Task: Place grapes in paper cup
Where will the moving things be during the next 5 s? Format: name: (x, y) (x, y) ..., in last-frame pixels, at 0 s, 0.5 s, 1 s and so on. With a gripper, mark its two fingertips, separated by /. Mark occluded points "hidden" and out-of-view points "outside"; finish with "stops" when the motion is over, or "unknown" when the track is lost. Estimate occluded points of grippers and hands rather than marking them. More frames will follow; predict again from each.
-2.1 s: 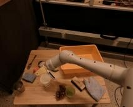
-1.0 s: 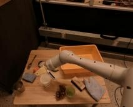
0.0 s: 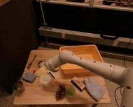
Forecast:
robot's right gripper: (35, 74)/(43, 65) (37, 73)/(45, 64) (48, 71)/(53, 60) (48, 71)/(53, 59) (51, 77)/(56, 62) (53, 82)/(57, 67) (55, 83)/(57, 67) (56, 80)/(57, 65) (56, 81)/(56, 66) (54, 90)/(54, 74) (53, 92)/(53, 76)

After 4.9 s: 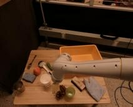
robot's right gripper: (53, 92)/(53, 76) (55, 92)/(55, 76) (64, 94)/(62, 77) (63, 94)/(60, 78) (62, 97)/(59, 81) (58, 99)/(55, 83) (57, 102)/(54, 86) (55, 101)/(54, 89) (54, 96)/(54, 94) (55, 94)/(54, 93) (56, 90)/(56, 89)

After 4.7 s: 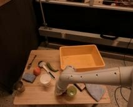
bunch of dark grapes: hidden hidden (65, 74) (63, 71) (60, 67) (56, 67) (51, 69) (47, 72) (45, 74) (44, 76) (44, 78)
robot's right gripper: (55, 93)/(55, 92) (57, 86)/(57, 85) (59, 76)/(59, 75) (59, 68)/(59, 67) (54, 64)/(54, 63) (50, 64)/(50, 63) (44, 67)/(44, 66) (40, 70)/(40, 69) (37, 72)/(37, 71) (37, 75)/(37, 74) (38, 76)/(37, 75)

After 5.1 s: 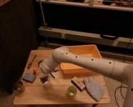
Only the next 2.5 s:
robot's right gripper: (37, 76)/(37, 75) (36, 79)/(35, 78) (39, 78)/(39, 77) (41, 81)/(40, 75) (42, 86)/(38, 71) (41, 86)/(37, 70)

